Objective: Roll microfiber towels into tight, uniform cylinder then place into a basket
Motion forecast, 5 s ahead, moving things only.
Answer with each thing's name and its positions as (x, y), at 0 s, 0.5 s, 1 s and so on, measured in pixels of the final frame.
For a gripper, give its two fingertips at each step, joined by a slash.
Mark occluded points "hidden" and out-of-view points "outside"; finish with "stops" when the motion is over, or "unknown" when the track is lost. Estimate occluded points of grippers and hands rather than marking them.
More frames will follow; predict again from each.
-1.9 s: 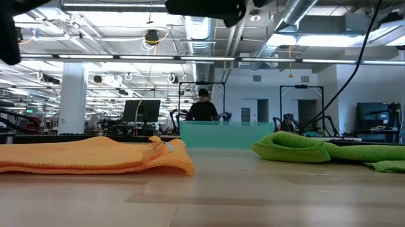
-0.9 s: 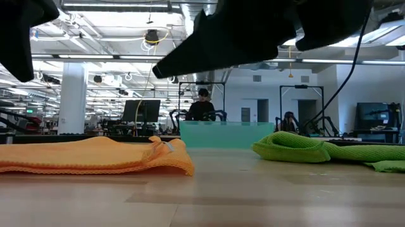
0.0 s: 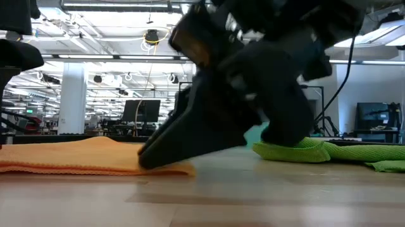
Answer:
orange microfiber towel: (92, 156) (92, 156) (90, 156) (99, 142) (115, 102) (120, 110) (127, 136) (138, 140) (146, 146) (154, 151) (154, 151)
left gripper: outside outside outside outside outside (14, 39)/(17, 36) (76, 93)/(78, 90) (88, 102)/(91, 99) (69, 106)/(76, 101) (49, 110)/(62, 103) (57, 100)/(72, 94)
right gripper: (144, 166)/(140, 154) (140, 173)/(137, 161) (139, 167)/(135, 161) (154, 147)/(149, 139) (181, 62)/(175, 53) (189, 66)/(184, 58) (198, 116)/(195, 111) (203, 129)/(200, 124) (206, 132)/(204, 128) (209, 135)/(207, 131) (244, 83)/(240, 80)

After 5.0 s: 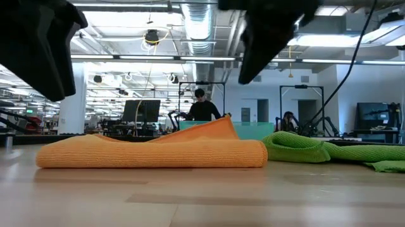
orange microfiber towel: (154, 151) (154, 151) (154, 151) (154, 151) (154, 151) (154, 151) (153, 153) (151, 154) (148, 156) (140, 155) (131, 155)
left gripper: (57, 100)/(72, 94) (74, 78)/(95, 74) (49, 149)/(77, 130) (51, 146)/(74, 126) (53, 144)/(76, 125) (60, 147)/(80, 129) (48, 151)/(63, 137) (35, 155)/(47, 145) (25, 156)/(34, 149) outside outside
right gripper: (244, 83)/(240, 80) (291, 72)/(268, 78) (280, 112)/(251, 105) (246, 164)/(232, 145) (246, 165)/(234, 148) (242, 165)/(233, 146) (255, 167)/(247, 150) (267, 170)/(262, 153) (275, 170)/(273, 155) (267, 159)/(271, 152) (260, 149)/(269, 149)

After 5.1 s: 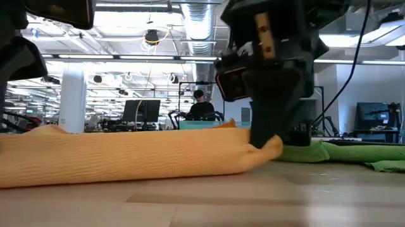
orange microfiber towel: (130, 155) (136, 154) (142, 152) (146, 151) (140, 154) (154, 149) (174, 150) (189, 152) (192, 152) (197, 146) (197, 146)
green microfiber towel: (330, 152) (331, 152) (333, 152) (333, 151) (333, 151) (333, 151) (335, 151) (335, 151) (334, 151) (335, 137) (327, 148)
left gripper: outside outside outside (88, 66)/(97, 58) (108, 158)/(120, 150) (104, 152)/(113, 145) (113, 147)/(119, 143) (117, 153)/(123, 150) (115, 156)/(121, 152) stops
right gripper: (258, 147)/(268, 148) (257, 151)/(266, 149) (255, 154)/(264, 150) (254, 156)/(262, 151) (250, 153)/(259, 148) (254, 155)/(262, 150) (259, 158)/(267, 152) (265, 159)/(273, 153) (264, 150)/(283, 151) (276, 119)/(284, 115) (292, 78)/(295, 73)

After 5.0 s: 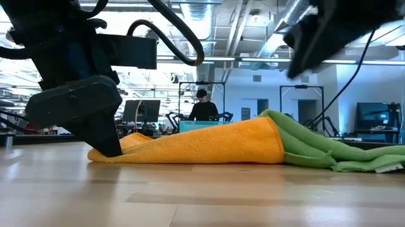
orange microfiber towel: (197, 146) (197, 145) (197, 144) (197, 144) (197, 144) (193, 146) (189, 150) (183, 152) (178, 151) stops
green microfiber towel: (327, 148) (333, 147) (340, 147) stops
left gripper: (113, 156)/(120, 153) (113, 156)/(120, 153) (113, 156)/(120, 153) (113, 156)/(120, 153) (113, 156)/(120, 153) (113, 156)/(120, 153) (113, 156)/(120, 153) (110, 156)/(117, 153) (109, 140)/(114, 137) (145, 116)/(149, 114) (181, 126)/(187, 124)
right gripper: (292, 78)/(295, 73) (310, 104)/(309, 99) (328, 130)/(323, 126) (326, 114)/(321, 111) (311, 72)/(307, 68) (276, 98)/(272, 95) (250, 137)/(245, 133) (259, 155)/(252, 150) (259, 155)/(252, 151) (259, 156)/(252, 151) (264, 154)/(255, 148)

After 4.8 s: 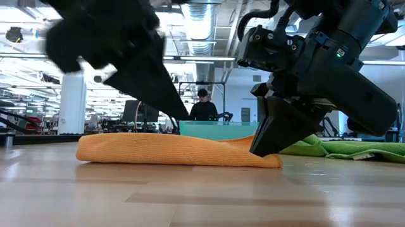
orange microfiber towel: (177, 151) (181, 151) (186, 152) (189, 149) (189, 149) (189, 149) (189, 151) (189, 152) (189, 152) (189, 152) (192, 152)
left gripper: (183, 120)/(188, 117) (179, 136)/(185, 134) (174, 152)/(181, 150) (173, 159)/(180, 156) (173, 159)/(180, 156) (170, 156)/(177, 153) (163, 149)/(169, 146) (148, 126)/(155, 121) (119, 111)/(133, 100) (103, 136)/(122, 120) (111, 146)/(125, 134)
right gripper: (259, 156)/(252, 151) (270, 150)/(260, 145) (280, 145)/(268, 139) (303, 110)/(289, 103) (304, 116)/(286, 102) (269, 144)/(253, 126) (262, 157)/(256, 144) (258, 165)/(257, 155) (258, 165)/(257, 155) (260, 165)/(258, 155) (263, 165)/(262, 156)

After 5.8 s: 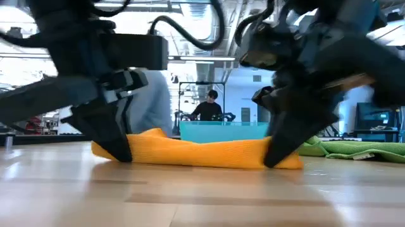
orange microfiber towel: (196, 152) (201, 141) (212, 133) (233, 143) (254, 153) (271, 161) (274, 163) (277, 166) (280, 167) (284, 168) (288, 169)
left gripper: (125, 161)/(130, 156) (49, 129)/(73, 126) (79, 104)/(95, 107) (74, 128)/(101, 124) (68, 152)/(108, 141) (69, 172)/(115, 155) (93, 172)/(129, 160) (117, 172)/(142, 165) (140, 169)/(157, 166) (161, 164)/(175, 160) (182, 159)/(192, 155)
right gripper: (269, 166)/(267, 156) (386, 160)/(370, 150) outside outside outside outside outside outside outside outside outside

